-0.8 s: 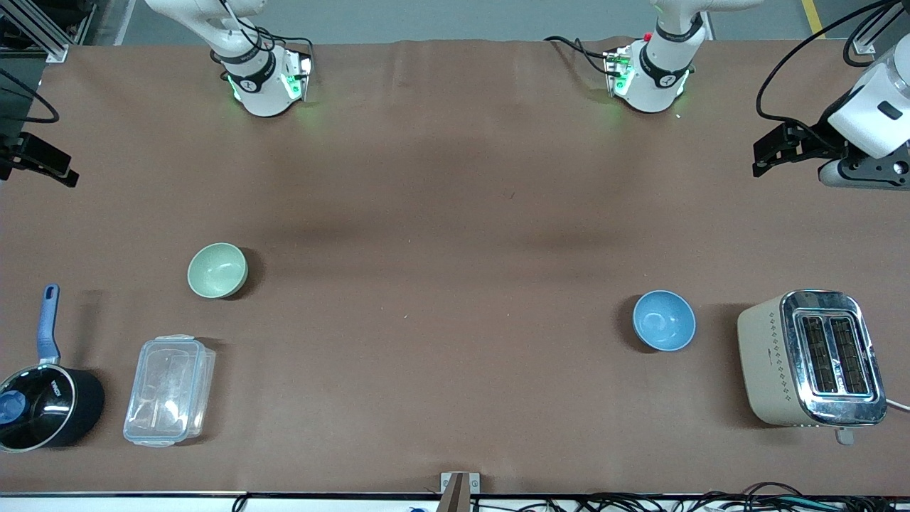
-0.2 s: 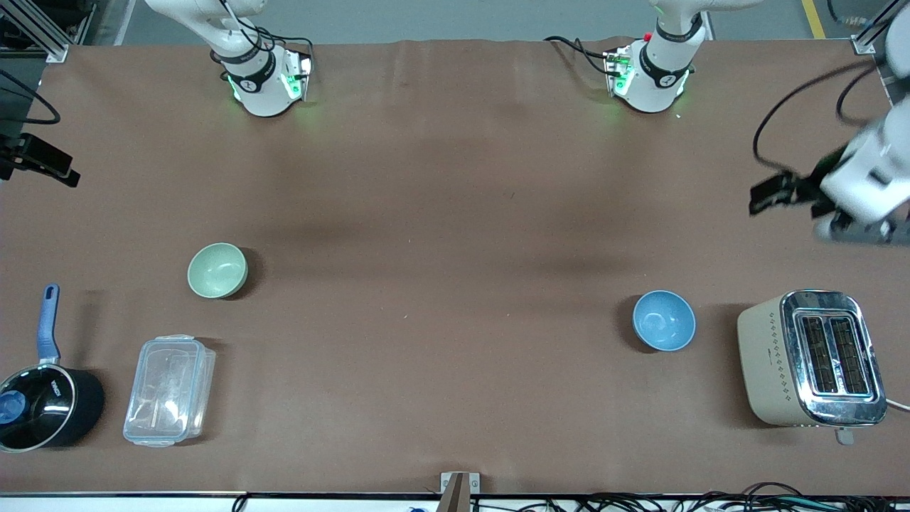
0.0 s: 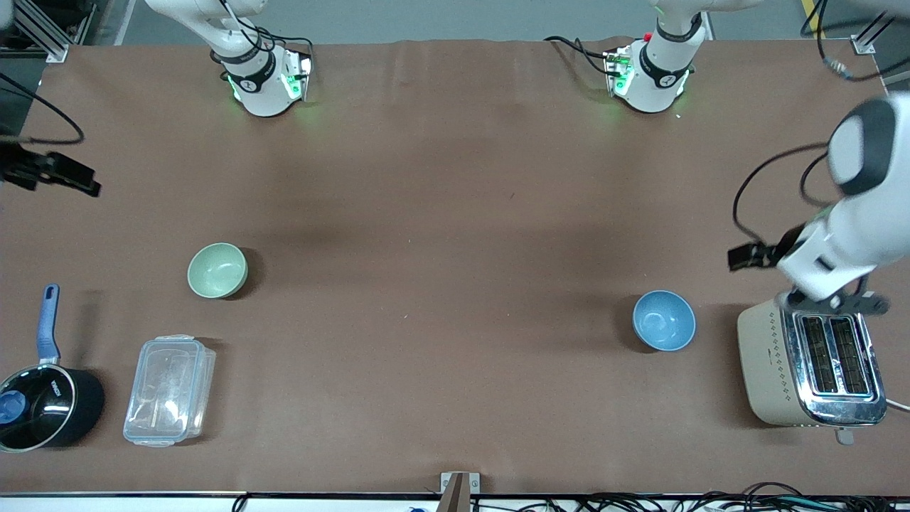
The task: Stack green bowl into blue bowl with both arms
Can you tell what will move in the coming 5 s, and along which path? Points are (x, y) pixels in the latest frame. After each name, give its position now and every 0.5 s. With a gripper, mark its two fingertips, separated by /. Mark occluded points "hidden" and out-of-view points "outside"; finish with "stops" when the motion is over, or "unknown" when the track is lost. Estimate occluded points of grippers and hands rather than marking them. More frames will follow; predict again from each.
green bowl: (218, 270) (218, 270) (217, 270) (212, 268) (206, 265) (205, 268) (299, 271) (375, 274) (426, 275) (439, 270) (441, 269)
blue bowl: (664, 320) (664, 320) (662, 320) (597, 310) (532, 301) (453, 277) (437, 273) stops
robot's left gripper: (732, 268)/(785, 271) (689, 311)/(730, 313) (675, 315)/(697, 316) (678, 322)/(680, 322) (576, 307)/(578, 307) (475, 271)/(477, 271) (457, 269)/(466, 268) (496, 305)/(534, 294) (618, 274)/(669, 260) (719, 242)/(781, 241) (768, 241)/(831, 243)
robot's right gripper: (40, 187)/(98, 192) (131, 250)/(175, 252) (168, 265)/(206, 267) (180, 270)/(209, 271) (189, 267)/(191, 267) (162, 264)/(165, 264) (271, 262)/(274, 263) (357, 264)/(359, 265) (401, 260)/(403, 261) (416, 254)/(418, 255) (416, 252)/(418, 254)

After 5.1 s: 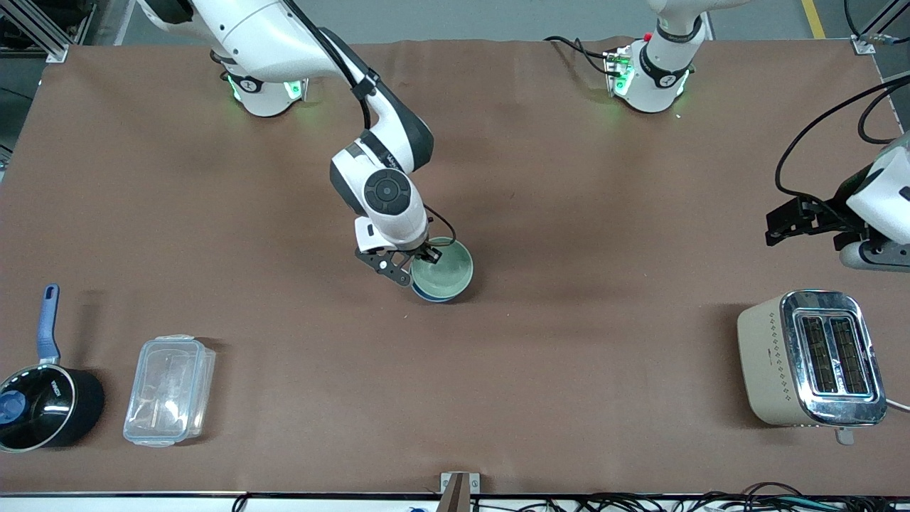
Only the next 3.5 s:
robot's left gripper: (771, 240)/(834, 244) (759, 196)/(825, 206) (753, 181)/(816, 190) stops
robot's right gripper: (417, 253)/(419, 254) (417, 254)/(421, 256) (400, 250)/(427, 267) (288, 259)/(330, 277) (121, 237)/(174, 251) (2, 175)/(66, 185) stops

